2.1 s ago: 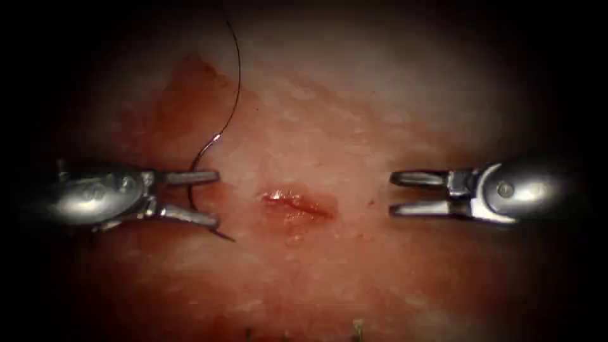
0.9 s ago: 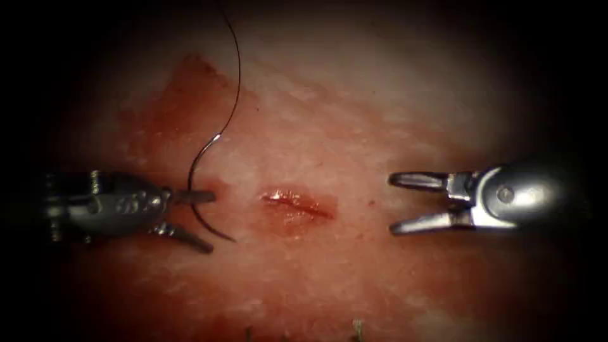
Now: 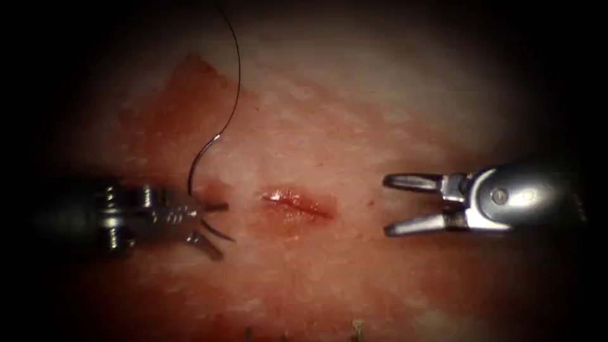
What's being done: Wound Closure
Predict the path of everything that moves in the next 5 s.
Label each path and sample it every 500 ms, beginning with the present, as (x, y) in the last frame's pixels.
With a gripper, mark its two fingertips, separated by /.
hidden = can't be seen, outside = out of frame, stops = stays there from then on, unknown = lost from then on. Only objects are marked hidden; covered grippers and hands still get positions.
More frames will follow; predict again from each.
curved suture needle: (198, 192) (182, 192) (182, 199) (224, 211) (274, 229) (289, 243) (289, 249) (292, 257) (300, 262) (307, 268) (323, 232)
left gripper: (228, 206)/(222, 257) (230, 220)/(229, 230) (233, 233)/(232, 241) (268, 252)/(264, 268) (309, 280)/(301, 297) (314, 300)/(305, 317) (311, 308)/(302, 325) (310, 313)/(295, 333) (310, 308)/(274, 337) (310, 303)/(253, 341) (293, 273)/(248, 336)
right gripper: (383, 181)/(384, 230) (383, 181)/(384, 230) (384, 180)/(383, 230) (377, 174)/(371, 221) (348, 179)/(343, 219) (322, 185)/(321, 224) (299, 192)/(300, 230) (284, 198)/(286, 232) (283, 205)/(285, 231) (281, 212)/(284, 231) (307, 173)/(304, 188)

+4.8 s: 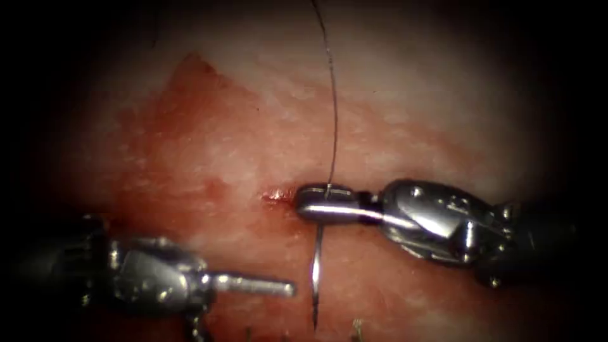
curved suture needle: (319, 254) (330, 200) (331, 181) (314, 171) (298, 160) (296, 163) (293, 170) (288, 196) (286, 216) (285, 223) (286, 226)
left gripper: (295, 289)/(237, 341) (289, 250)/(263, 328) (284, 225)/(284, 248) (286, 223)/(286, 241) (288, 221)/(288, 234) (288, 224)/(288, 237) (287, 226)/(287, 239) (282, 224)/(282, 239) stops
right gripper: (295, 195)/(296, 209) (324, 140)/(316, 158) (316, 132)/(310, 152) (298, 124)/(293, 142) (279, 116)/(275, 133) (277, 126)/(274, 141) (274, 140)/(272, 153) (267, 173)/(266, 184) (267, 204)/(266, 213) (268, 212)/(267, 222) (273, 212)/(272, 229)

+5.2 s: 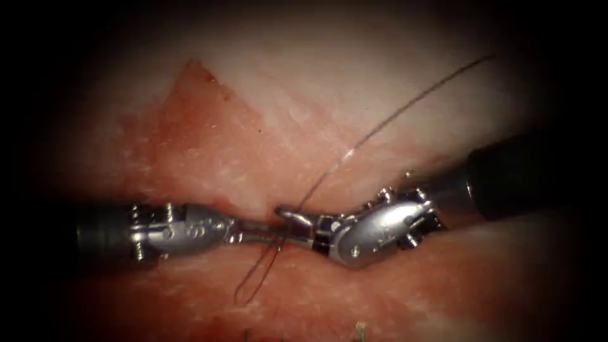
curved suture needle: (287, 226) (272, 226) (272, 216) (272, 210) (272, 205) (272, 203) stops
right gripper: (276, 210)/(275, 231) (284, 224)/(282, 238) (294, 199)/(285, 234) (303, 188)/(285, 237) (287, 189)/(269, 232) (253, 192)/(242, 229) (256, 188)/(248, 223) (272, 178)/(265, 210) (278, 173)/(273, 200) (275, 171)/(270, 199) (270, 171)/(264, 189)

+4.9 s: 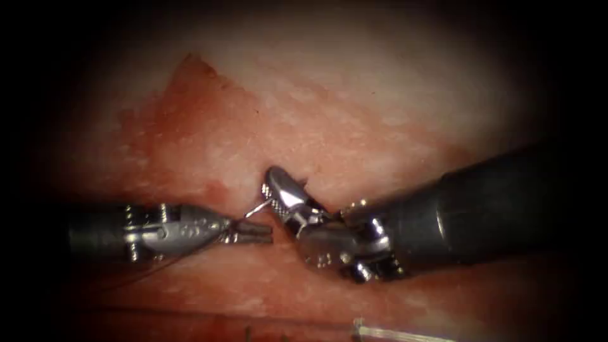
curved suture needle: (272, 199) (269, 207) (275, 207) (288, 201) (289, 200) (272, 204) (260, 210) (269, 221) (278, 232) (281, 234) (287, 232)
right gripper: (271, 169)/(265, 188) (266, 177)/(262, 193) (271, 178)/(267, 192) (281, 175)/(278, 187) (279, 177)/(276, 189) (258, 186)/(255, 199) (244, 195)/(241, 210) (257, 202)/(254, 218) (270, 209)/(266, 225) (273, 212)/(270, 228) (279, 212)/(277, 230)

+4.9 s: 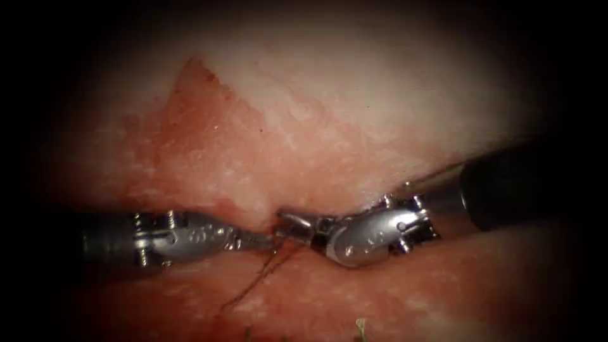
curved suture needle: (286, 232) (294, 234) (291, 225) (288, 218) (287, 213) (286, 206) (286, 205) (287, 206) (294, 202) (302, 196) (311, 191)
left gripper: (275, 240)/(274, 248) (273, 240)/(272, 247) (273, 240)/(272, 246) (273, 240)/(272, 247) (273, 240)/(272, 248) (273, 240)/(272, 248) (274, 240)/(273, 248) (275, 240)/(274, 248) (281, 242)/(280, 250) (288, 244)/(287, 252) (296, 247)/(295, 254)
right gripper: (277, 212)/(275, 230) (287, 214)/(285, 231) (282, 207)/(280, 222) (286, 196)/(282, 221) (301, 186)/(293, 230) (298, 186)/(287, 231) (284, 180)/(274, 221) (281, 185)/(276, 204) (286, 180)/(282, 194) (293, 173)/(289, 187) (299, 165)/(296, 179)

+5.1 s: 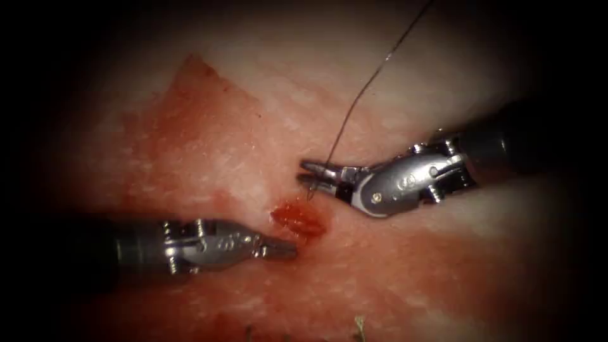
curved suture needle: (313, 190) (310, 189) (308, 189) (305, 188) (302, 190) (298, 191) (295, 191) (290, 190) (288, 191) (286, 194) (283, 197)
left gripper: (297, 247)/(296, 255) (296, 248)/(295, 256) (295, 249)/(294, 256) (295, 250)/(293, 257) (289, 250)/(287, 257) (284, 250)/(282, 257) (281, 250)/(279, 257) (282, 250)/(280, 257) (280, 250)/(278, 257) (277, 252)/(275, 259) (274, 255)/(272, 263)
right gripper: (300, 163)/(297, 178) (299, 161)/(296, 175) (297, 158)/(295, 173) (295, 155)/(295, 170) (296, 154)/(294, 168) (296, 153)/(293, 166) (294, 150)/(290, 162) (288, 145)/(282, 158) (286, 143)/(279, 155) (283, 147)/(276, 157) (278, 152)/(272, 161)

